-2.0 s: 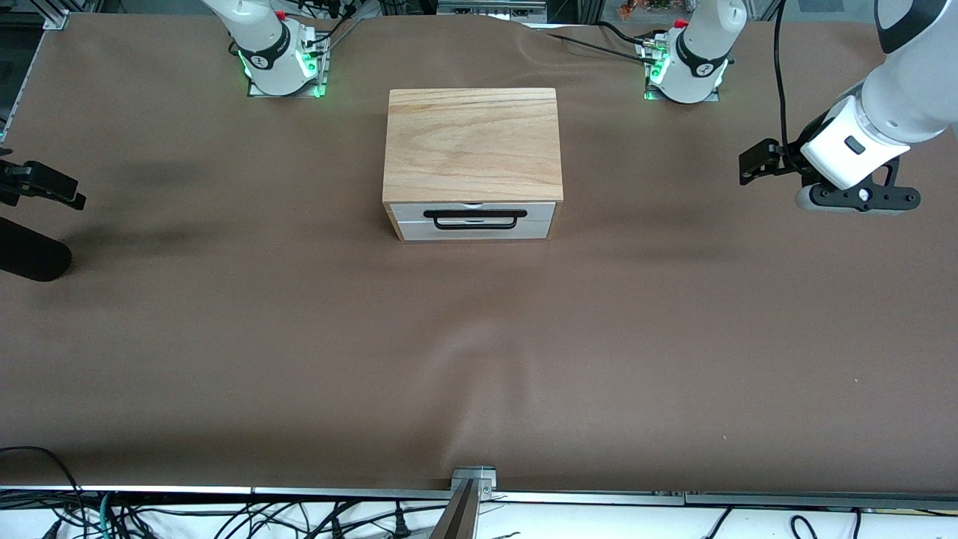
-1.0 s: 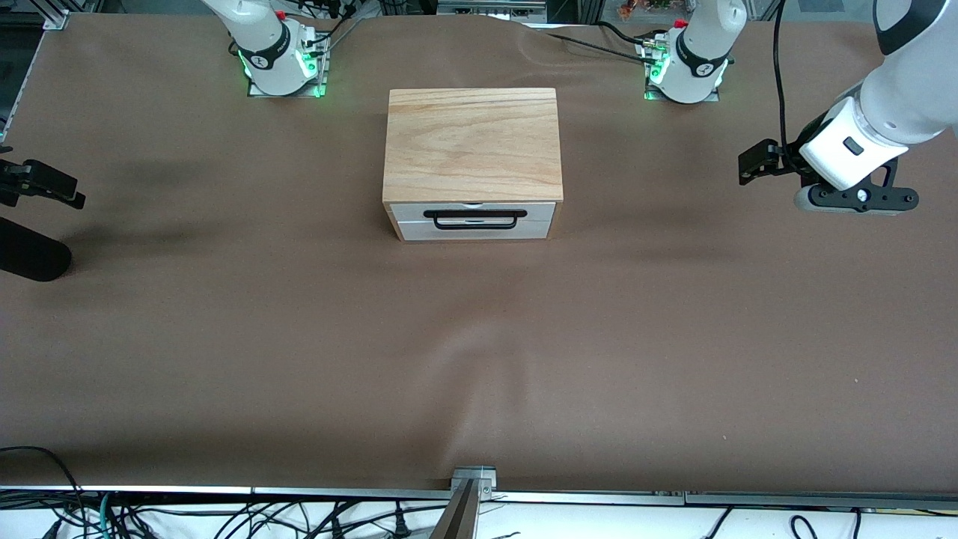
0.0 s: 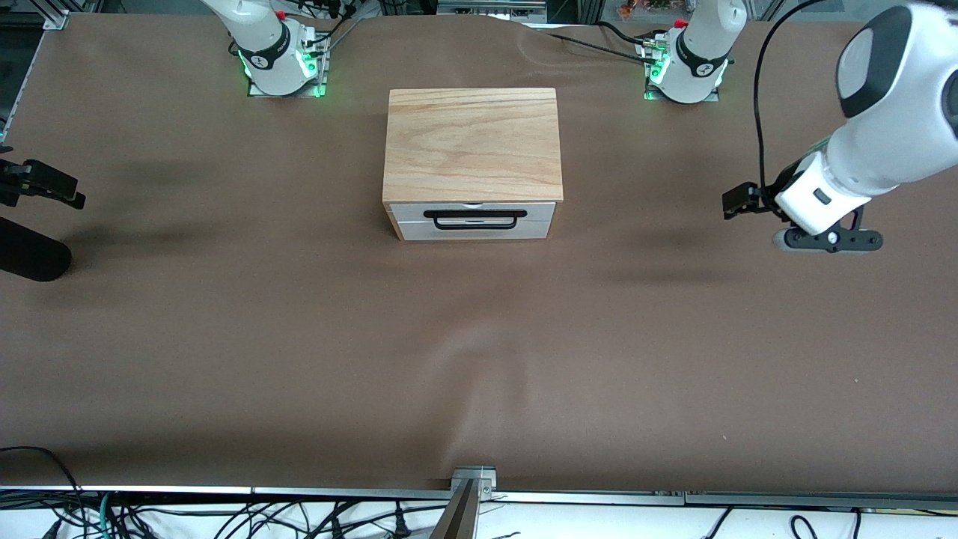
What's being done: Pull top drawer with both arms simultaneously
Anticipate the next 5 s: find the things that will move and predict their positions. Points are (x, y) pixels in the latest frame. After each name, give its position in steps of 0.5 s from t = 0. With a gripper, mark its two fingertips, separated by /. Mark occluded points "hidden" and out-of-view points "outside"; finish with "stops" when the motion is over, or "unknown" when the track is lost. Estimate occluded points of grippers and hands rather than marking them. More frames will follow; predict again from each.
robot's left gripper: (727, 212)/(780, 214) (700, 231)/(746, 232) (648, 243)/(684, 248) (591, 242)/(613, 253) (549, 228)/(557, 246) (516, 214)/(519, 231) (501, 210)/(502, 222) stops
robot's right gripper: (19, 201)/(80, 203) (52, 211)/(108, 212) (177, 244)/(207, 241) (278, 274)/(282, 264) (359, 277)/(354, 265) (406, 261)/(403, 243) (435, 243)/(432, 223) (452, 238)/(451, 217) (452, 234)/(450, 214) (456, 229)/(455, 215) (458, 220)/(458, 216)

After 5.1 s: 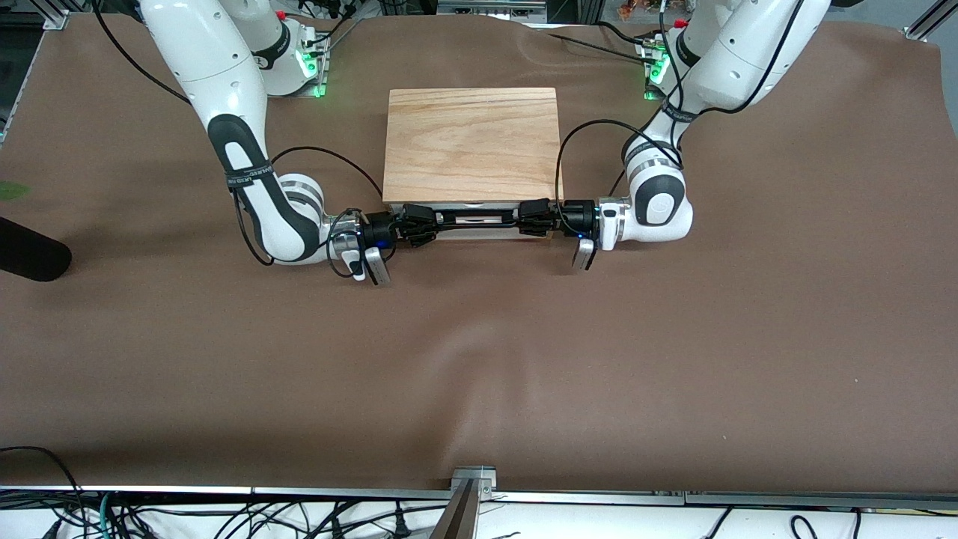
white-fronted wooden drawer with black handle: (473, 160) (473, 161) (473, 166) (473, 176) (473, 187) (473, 198) (474, 213) (474, 225) (473, 237) (472, 244) (473, 245)
robot's left gripper: (501, 217)/(501, 219) (501, 218)/(501, 220) (501, 221)/(502, 223) (502, 230)/(502, 232) (503, 244)/(503, 245) (504, 258)/(504, 259) (505, 273)/(505, 274) (506, 285)/(506, 285) (509, 294)/(510, 295) (536, 303)/(537, 303) (574, 295)/(585, 298)
robot's right gripper: (458, 220)/(458, 216) (458, 221)/(458, 216) (459, 225)/(459, 221) (459, 234)/(459, 230) (460, 247)/(460, 244) (460, 261)/(460, 258) (461, 277)/(461, 274) (462, 289)/(462, 286) (464, 299)/(464, 296) (431, 337)/(430, 333) (397, 348)/(401, 335)

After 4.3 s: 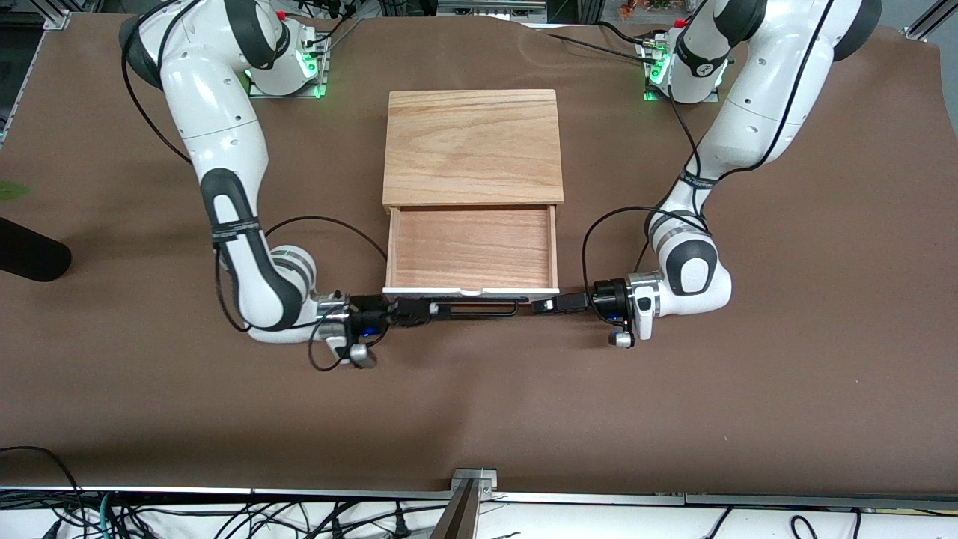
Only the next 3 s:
robot's left gripper: (532, 306)/(534, 307) (550, 298)/(555, 298) (622, 278)/(643, 289) (679, 250)/(716, 271) (739, 206)/(788, 218) (772, 192)/(827, 201) (771, 193)/(826, 198)
robot's right gripper: (453, 312)/(453, 310) (415, 344)/(415, 334) (336, 341)/(351, 326) (225, 321)/(252, 307) (139, 283)/(182, 272) (73, 232)/(129, 232) (57, 240)/(115, 241)

